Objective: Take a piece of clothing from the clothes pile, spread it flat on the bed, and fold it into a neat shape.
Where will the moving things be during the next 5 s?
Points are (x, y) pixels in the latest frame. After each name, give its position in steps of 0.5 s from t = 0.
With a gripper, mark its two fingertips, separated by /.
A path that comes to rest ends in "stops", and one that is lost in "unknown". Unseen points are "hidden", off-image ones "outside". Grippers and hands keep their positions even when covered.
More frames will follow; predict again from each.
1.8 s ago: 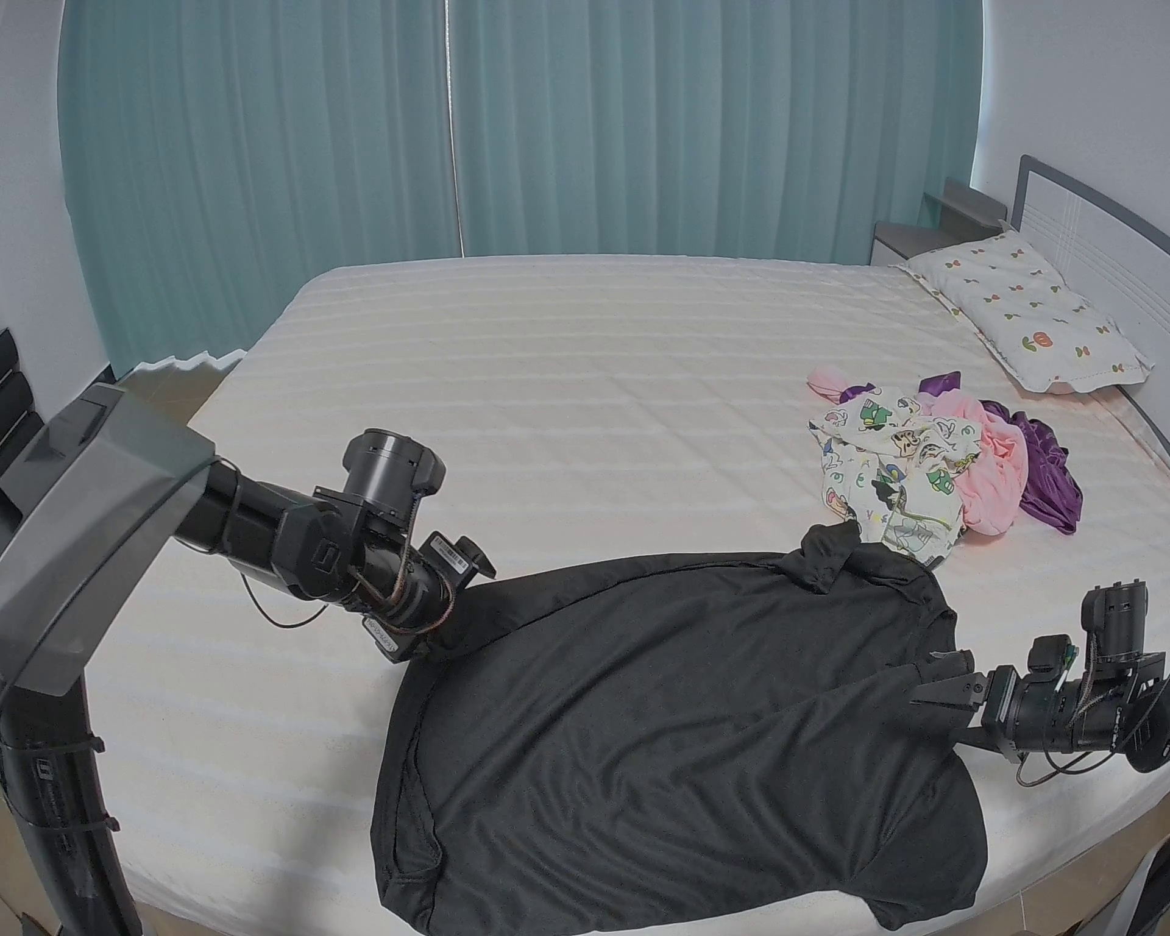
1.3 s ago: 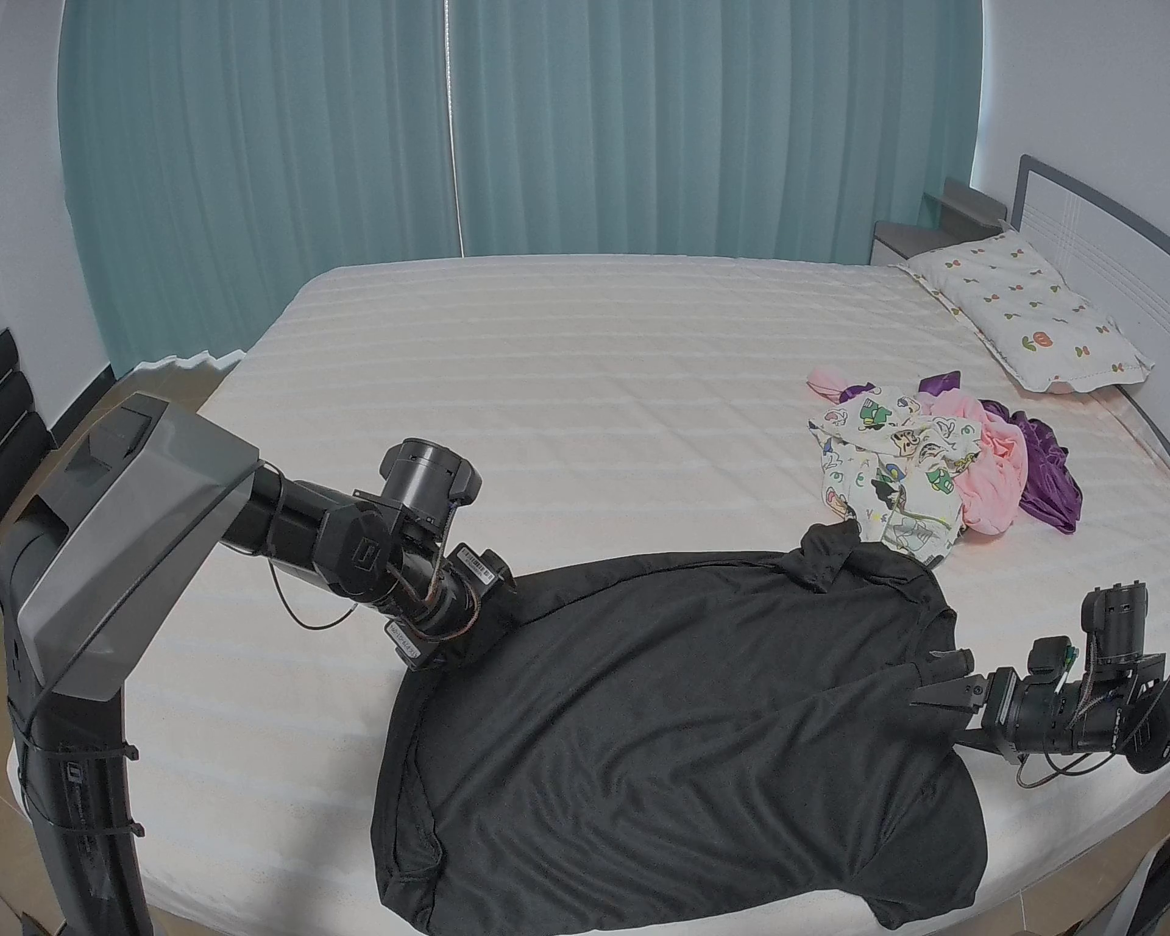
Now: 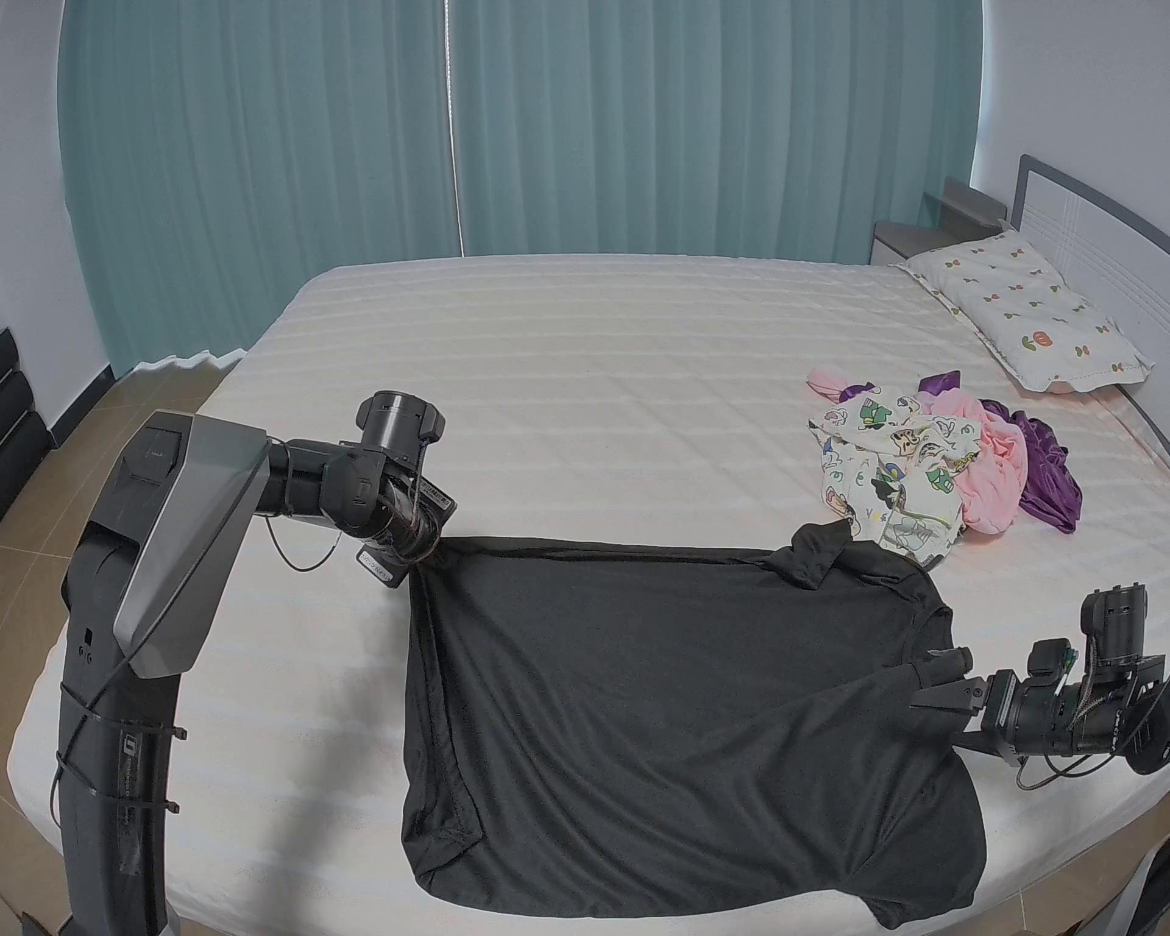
black T-shirt: (691, 728) (690, 728) (688, 728) (687, 728) (687, 728) (685, 728) (679, 728) (672, 729) (666, 731) stops
robot's left gripper: (424, 546)/(427, 542) (390, 584)/(439, 521) (343, 644)/(402, 582) (346, 739)/(426, 690) (362, 787)/(457, 760) (351, 824)/(448, 808) (290, 845)/(386, 832) (260, 863)/(354, 851) (224, 869)/(316, 863) (240, 818)/(328, 795) (281, 714)/(362, 668)

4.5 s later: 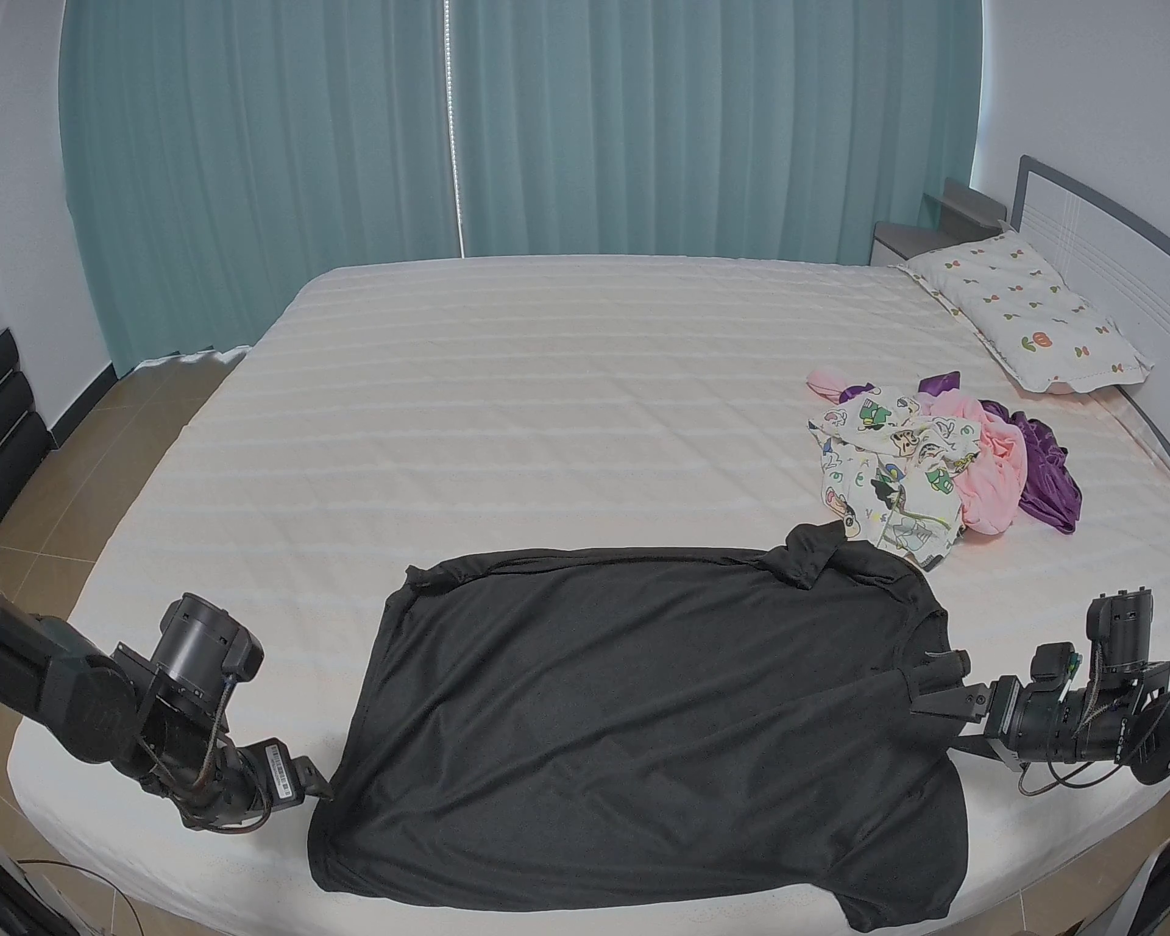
black T-shirt: (660, 733) (660, 733) (660, 733) (660, 733) (658, 731) (649, 722) (648, 721) (647, 720) (649, 689) (653, 647) (653, 647)
robot's left gripper: (240, 818)/(328, 795) (281, 714)/(362, 668) (361, 598)/(427, 540) (397, 578)/(444, 539) (412, 557)/(415, 554) (373, 529)/(377, 526) (350, 547)/(387, 510) (324, 591)/(378, 527) (299, 711)/(351, 638) (323, 763)/(375, 688) (329, 780)/(381, 709)

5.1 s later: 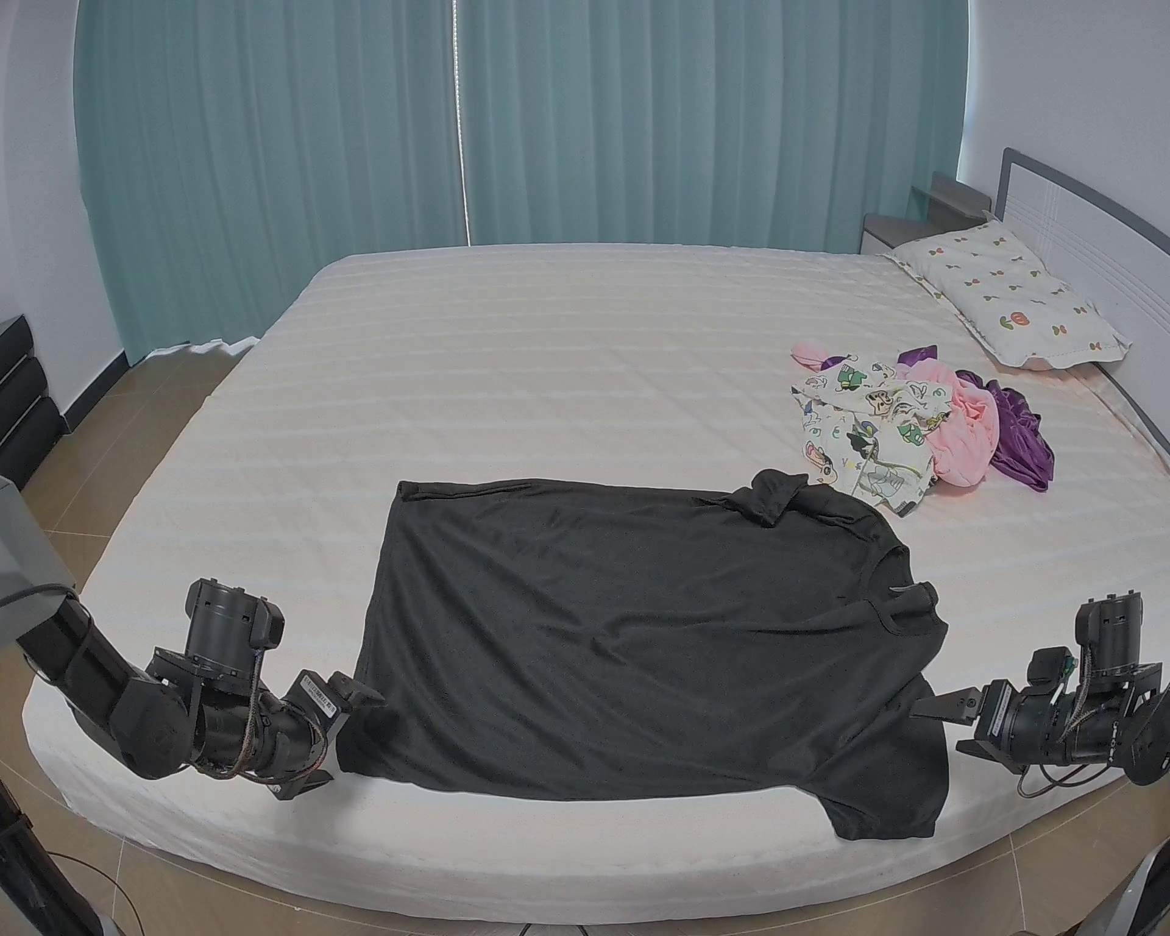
black T-shirt: (653, 647) (653, 647) (651, 644) (651, 643) (651, 650) (652, 662) (654, 668) (656, 671) (656, 687) (658, 703) (661, 728)
robot's left gripper: (331, 775)/(383, 703) (355, 748)/(357, 744) (340, 742)/(343, 738) (341, 743)/(343, 739) (338, 774)/(341, 770) (336, 822)/(340, 819) (313, 852)/(360, 827) (301, 820)/(371, 764) (297, 778)/(353, 708) stops
robot's right gripper: (917, 704)/(961, 740) (915, 725)/(962, 760) (891, 743)/(940, 775) (901, 763)/(905, 766) (921, 778)/(924, 779) (939, 799)/(943, 800) (940, 797)/(962, 801) (939, 680)/(980, 725) (875, 529)/(912, 593) (791, 486)/(830, 548) (761, 478)/(800, 537)

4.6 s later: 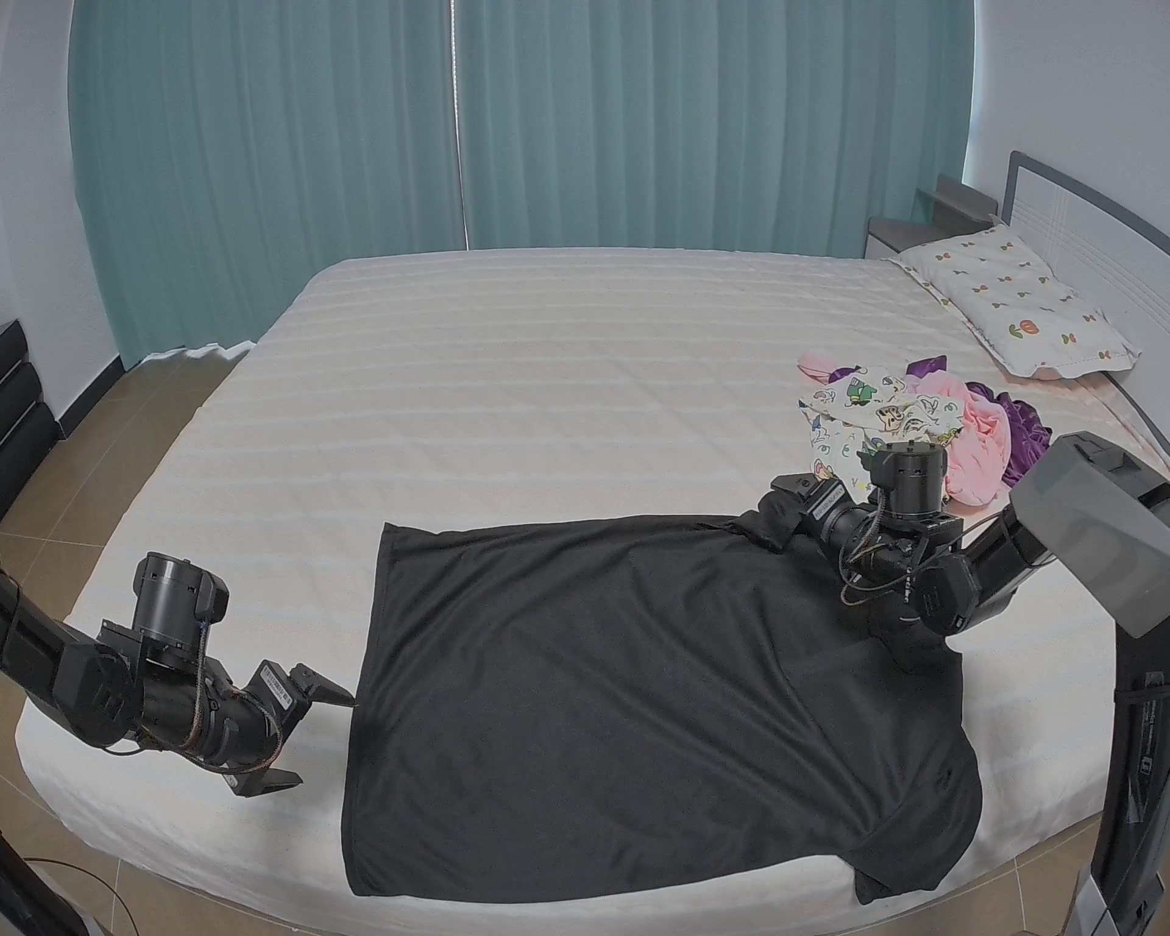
black T-shirt: (658, 706) (662, 733) (671, 717) stops
robot's left gripper: (301, 777)/(354, 702) (306, 782)/(358, 707) (309, 788)/(362, 715) (309, 791)/(363, 719) (309, 792)/(363, 720) (310, 793)/(364, 720) (311, 794)/(364, 721) stops
robot's right gripper: (780, 479)/(819, 541) (759, 468)/(798, 528) (773, 397)/(802, 458) (783, 388)/(816, 442) (804, 392)/(823, 457) (766, 411)/(791, 476) (740, 432)/(770, 495) (749, 450)/(780, 514) (736, 456)/(768, 519) (741, 368)/(762, 434) (742, 412)/(772, 474)

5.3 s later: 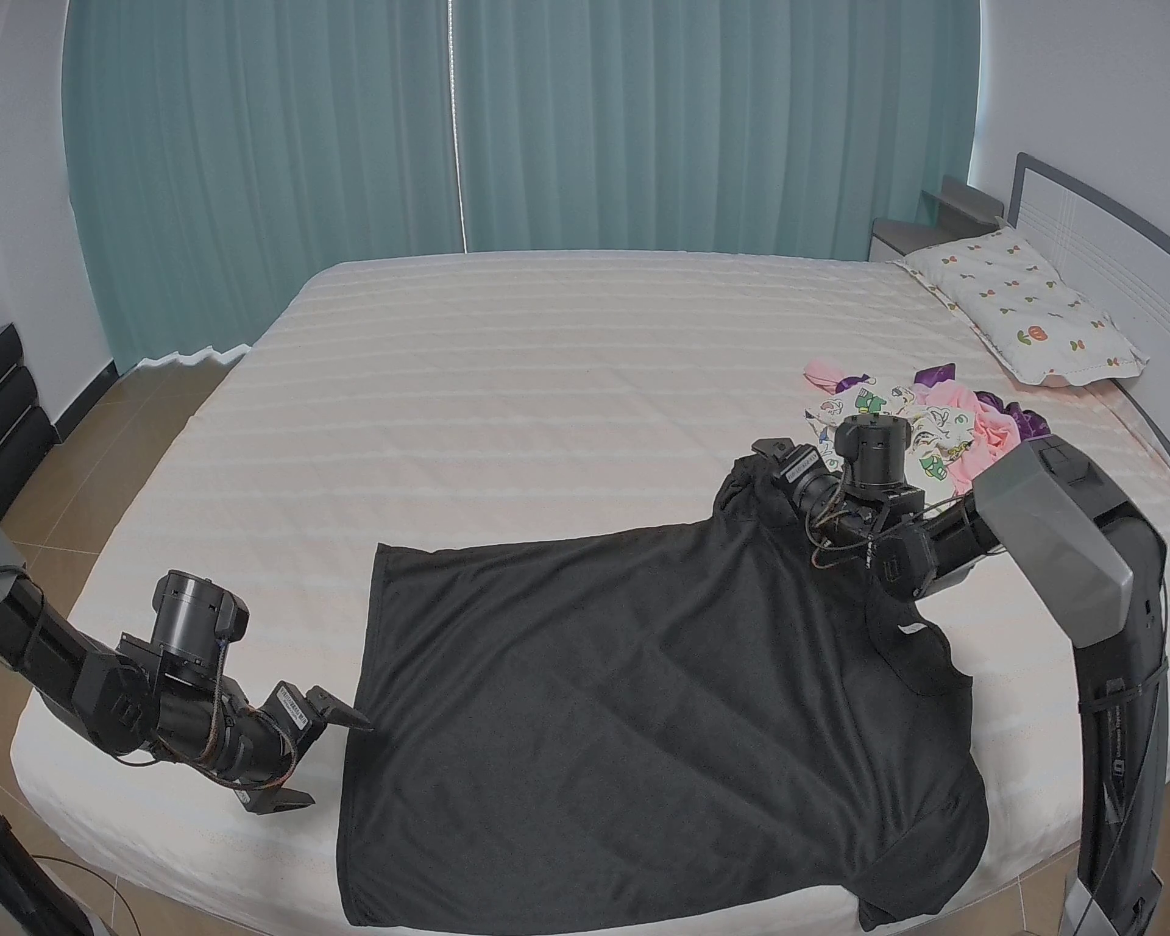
black T-shirt: (671, 711) (674, 667) (678, 623) (676, 612) (673, 610) (662, 610) (649, 612) (649, 611) (649, 607) stops
robot's left gripper: (314, 798)/(369, 727) (324, 804)/(383, 733) (347, 820)/(409, 755) (378, 820)/(439, 764) (392, 821)/(451, 761) (386, 821)/(447, 762) (379, 810)/(440, 751) (375, 791)/(418, 745) (374, 753)/(378, 749) (365, 720)/(368, 715) (359, 718)/(362, 713)
robot's right gripper: (761, 441)/(795, 504) (823, 519)/(869, 579) (890, 665)/(940, 709) (909, 676)/(955, 719) (911, 679)/(956, 722) (908, 685)/(955, 727) (905, 691)/(953, 731) (903, 694)/(951, 734) (900, 701)/(948, 740) (912, 684)/(955, 722) (903, 653)/(941, 691)

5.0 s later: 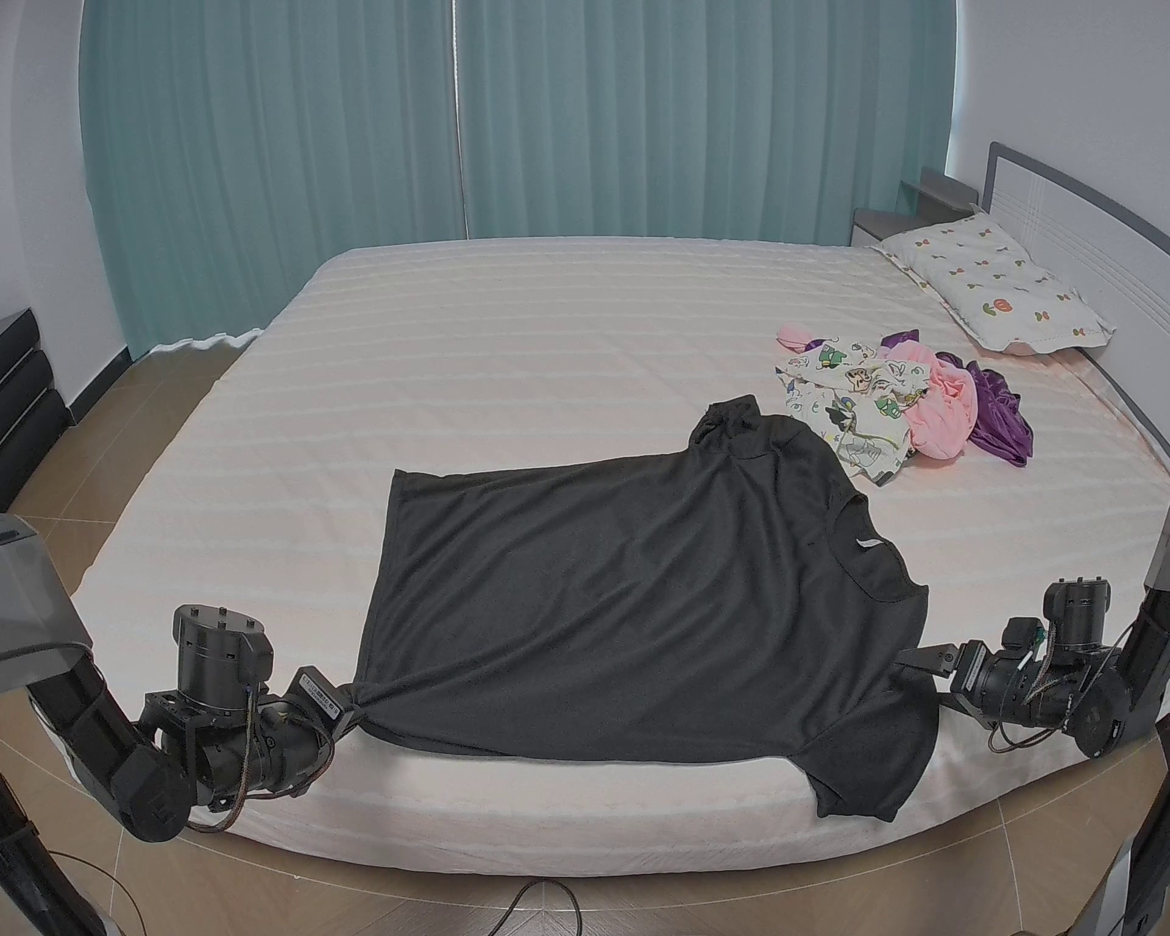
black T-shirt: (653, 601) (652, 599) (648, 587) (645, 587) (645, 588) (645, 588) (645, 590) (651, 601) (654, 614) (654, 623) (653, 633)
robot's left gripper: (359, 718)/(362, 713) (358, 720)/(361, 715) (358, 725)/(361, 720) (359, 728)/(362, 724) (359, 731)/(362, 727) (358, 735)/(361, 730) (359, 736)/(362, 731) (357, 745)/(360, 741) (352, 752)/(355, 747) (344, 770)/(348, 766) (347, 802)/(352, 800)
robot's right gripper: (903, 653)/(941, 691) (903, 657)/(906, 659) (899, 599)/(901, 601) (889, 573)/(925, 612) (898, 655)/(932, 694) (884, 693)/(920, 727) (891, 713)/(899, 720) (935, 746)/(937, 747) (950, 799)/(953, 800) (969, 798)/(971, 799) (974, 807)/(976, 808)

